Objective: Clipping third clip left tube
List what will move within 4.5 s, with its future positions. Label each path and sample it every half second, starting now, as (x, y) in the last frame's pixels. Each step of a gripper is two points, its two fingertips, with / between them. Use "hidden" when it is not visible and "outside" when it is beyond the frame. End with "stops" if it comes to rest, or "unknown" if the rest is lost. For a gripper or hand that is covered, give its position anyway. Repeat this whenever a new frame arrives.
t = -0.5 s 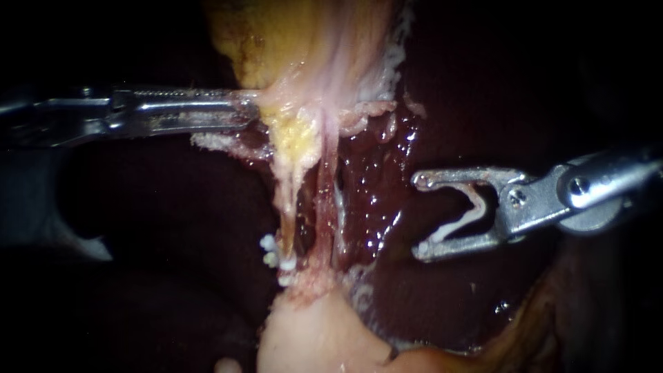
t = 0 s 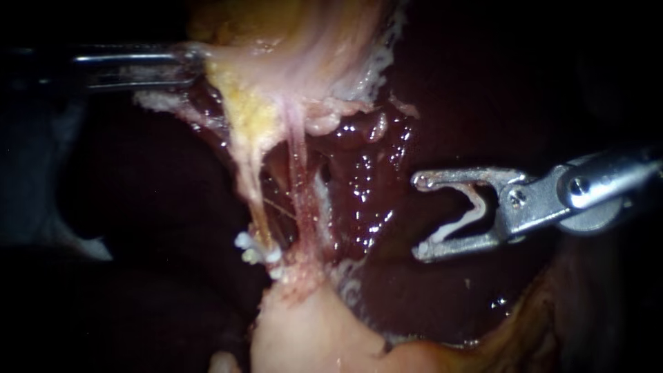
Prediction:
white surgical clip: (455, 214) (413, 224) (371, 234) (338, 226) (306, 218) (257, 219) (225, 216) (212, 208) (208, 194) (205, 185)
yellowish cystic duct tube: (254, 194) (250, 193) (246, 192) (246, 192) (246, 192) (243, 192) (237, 195) stops
right gripper: (413, 179)/(414, 253) (372, 191)/(372, 264) (331, 203)/(329, 275) (301, 196)/(297, 263) (270, 190)/(265, 252) (221, 192)/(216, 254) (189, 190)/(182, 251) (175, 184)/(165, 240) (170, 181)/(165, 210) (167, 179)/(165, 193)

